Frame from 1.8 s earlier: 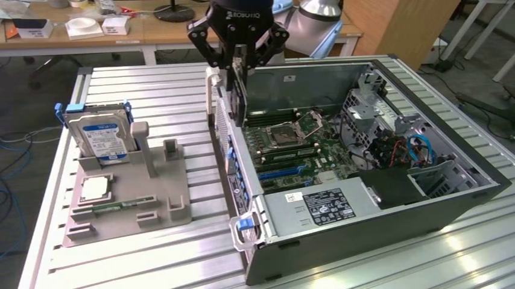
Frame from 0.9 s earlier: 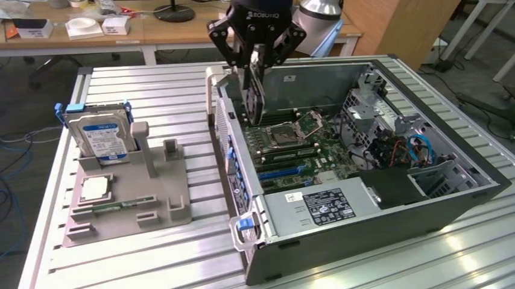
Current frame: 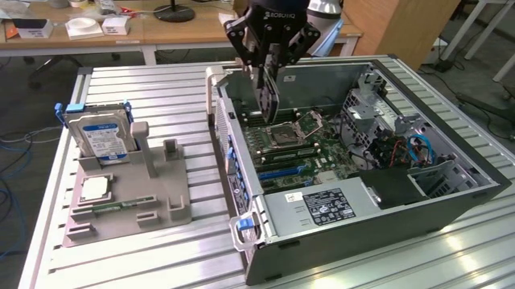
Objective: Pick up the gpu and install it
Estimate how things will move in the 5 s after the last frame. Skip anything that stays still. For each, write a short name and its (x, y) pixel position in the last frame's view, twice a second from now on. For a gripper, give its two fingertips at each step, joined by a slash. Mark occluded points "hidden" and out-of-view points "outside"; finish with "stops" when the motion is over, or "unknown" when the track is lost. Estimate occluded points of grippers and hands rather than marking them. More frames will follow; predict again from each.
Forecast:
graphics card: (266, 89) (273, 88) (280, 87) (286, 86) (293, 86) (298, 85) (304, 85) (309, 84) (315, 84) (320, 83) (324, 82)
gripper: (267, 88)/(257, 89) (274, 88)/(264, 88) (280, 87)/(270, 87) (286, 86)/(277, 87) (292, 86)/(283, 86) (298, 85)/(289, 86) (304, 85)/(295, 85) (310, 84)/(301, 85) (316, 84)/(307, 84) (322, 83)/(313, 84) (327, 83)/(318, 83)

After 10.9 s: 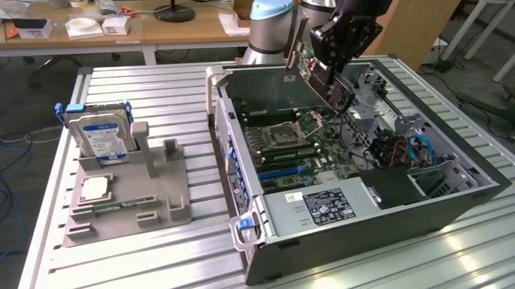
graphics card: (323, 80) (322, 80) (320, 80) (319, 80) (318, 81) (317, 81) (316, 81) (315, 82) (314, 83) stops

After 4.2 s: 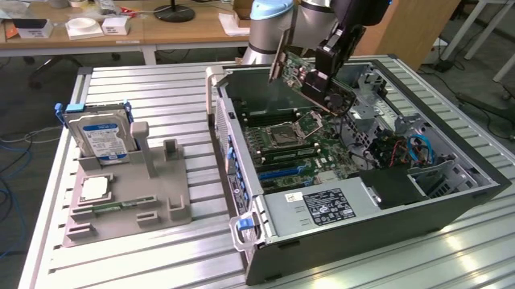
graphics card: (313, 83) (312, 85) (311, 87) (310, 89) (309, 92) (308, 95) (307, 99) (307, 102) (307, 105) (307, 108) (306, 111)
gripper: (324, 87)/(319, 91) (323, 87)/(319, 91) (323, 88)/(320, 92) (323, 91)/(320, 95) (321, 94)/(320, 99) (320, 96)/(320, 102) (319, 99)/(320, 105) (318, 101)/(319, 107) (317, 104)/(319, 110) stops

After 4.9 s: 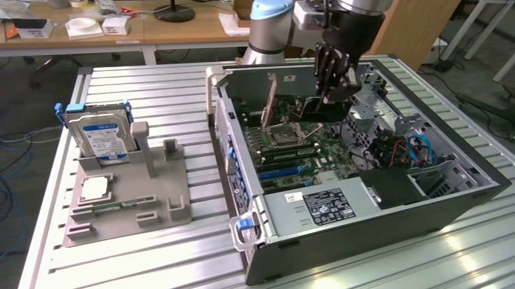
graphics card: (307, 111) (306, 114) (305, 117) (304, 119) (303, 121) (302, 123) (301, 125) (299, 127) (298, 128) stops
gripper: (318, 107)/(320, 112) (316, 109)/(320, 115) (315, 112)/(319, 118) (313, 115)/(317, 121) (313, 117)/(317, 123) (314, 118)/(318, 124) (313, 120)/(316, 125) (312, 121)/(315, 127) (310, 121)/(313, 127) stops

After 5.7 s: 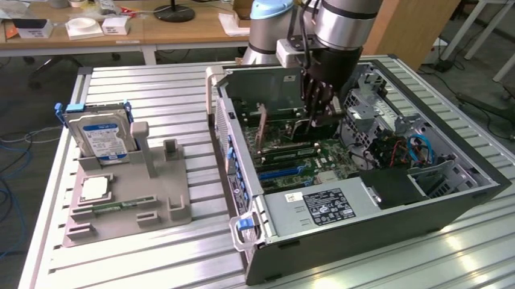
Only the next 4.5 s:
graphics card: (295, 133) (294, 135) (293, 135) (293, 136) (293, 138) (293, 140) (292, 141) (292, 143) stops
gripper: (307, 128)/(310, 134) (304, 129)/(307, 135) (303, 130)/(306, 136) (303, 131)/(306, 137) (303, 132)/(306, 138) (304, 134)/(307, 140) (304, 135)/(308, 141) (304, 137)/(307, 143) stops

